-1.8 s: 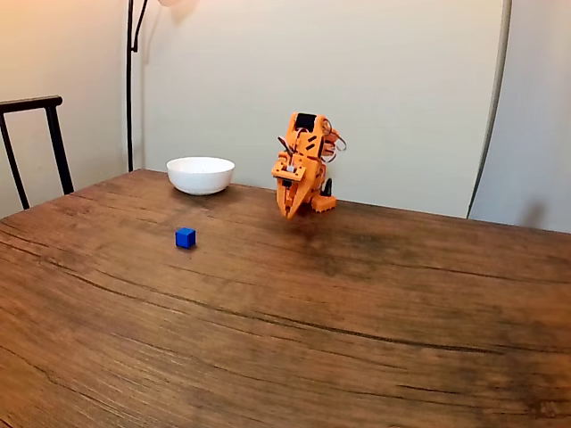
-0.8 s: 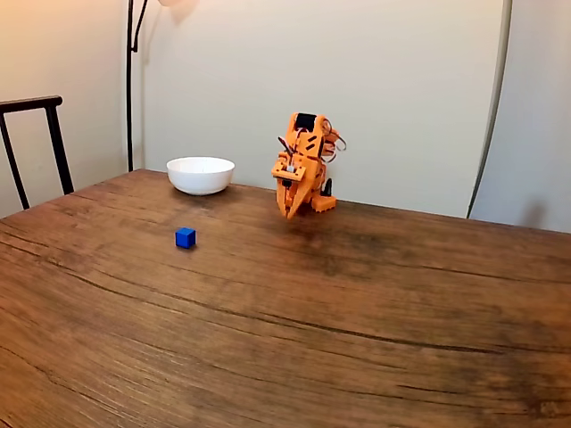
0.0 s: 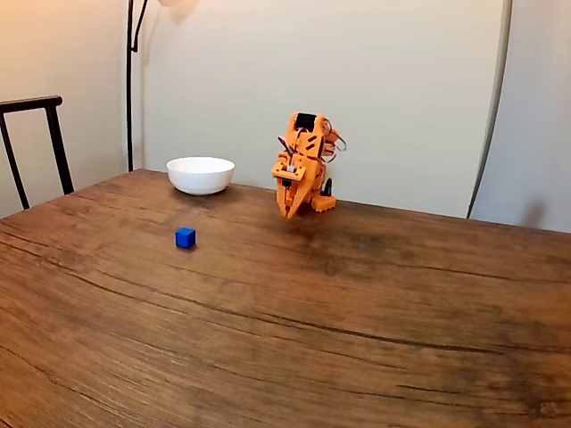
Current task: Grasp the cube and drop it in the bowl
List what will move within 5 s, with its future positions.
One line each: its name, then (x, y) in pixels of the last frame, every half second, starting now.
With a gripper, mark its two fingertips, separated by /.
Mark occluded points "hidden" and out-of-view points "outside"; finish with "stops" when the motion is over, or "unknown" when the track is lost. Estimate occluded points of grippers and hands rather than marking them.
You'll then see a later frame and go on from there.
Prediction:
gripper: (285, 211)/(284, 211) (285, 211)/(284, 211) (285, 211)/(284, 211) (285, 211)/(284, 211) (283, 207)/(282, 207) (280, 151)/(280, 151) (263, 110)/(263, 110) (235, 97)/(235, 97) (203, 129)/(202, 129) (184, 160)/(184, 160) (173, 181)/(173, 181)

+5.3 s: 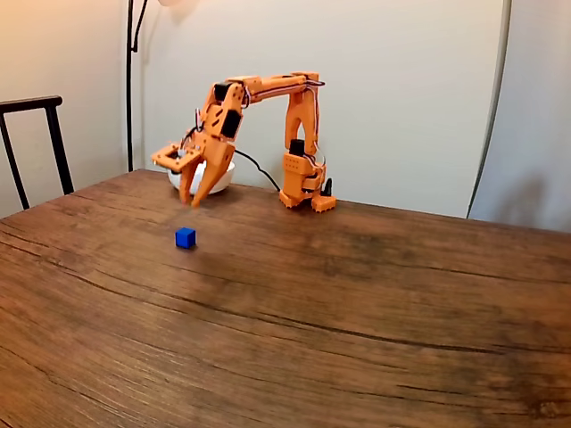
blue cube: (186, 237) (186, 237) (186, 237) (187, 238) (187, 238) (189, 238) (193, 239) (196, 238) (196, 234) (186, 192) (184, 139)
gripper: (171, 197)/(171, 197) (177, 208)/(170, 206) (188, 232)/(179, 225) (185, 247)/(177, 238) (181, 254)/(176, 248) (184, 254)/(181, 248) (184, 253)/(182, 248) (187, 252)/(186, 249) (187, 249)/(186, 246) (170, 197)/(170, 196) (169, 134)/(172, 136)

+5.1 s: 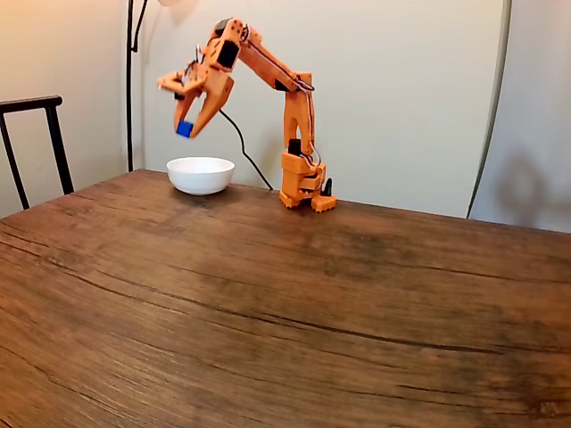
blue cube: (185, 128) (216, 116) (229, 119) (214, 126) (200, 144) (198, 164) hidden hidden hidden hidden hidden
gripper: (167, 123)/(171, 127) (197, 111)/(201, 114) (219, 109)/(223, 113) (195, 113)/(200, 116) (184, 124)/(190, 128) (186, 128)/(199, 136) (212, 89)/(212, 89) (265, 78)/(265, 78) (305, 84)/(305, 84) (306, 123)/(306, 123) (300, 170)/(300, 170)

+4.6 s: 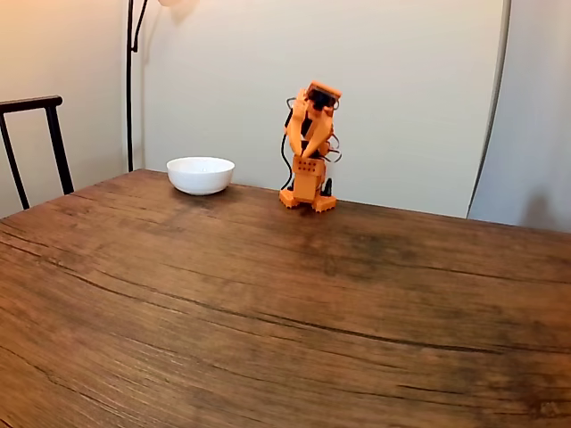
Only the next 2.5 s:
gripper: (305, 131)/(305, 131) (301, 179)/(301, 179) (300, 202)/(300, 202) (285, 211)/(285, 211) stops

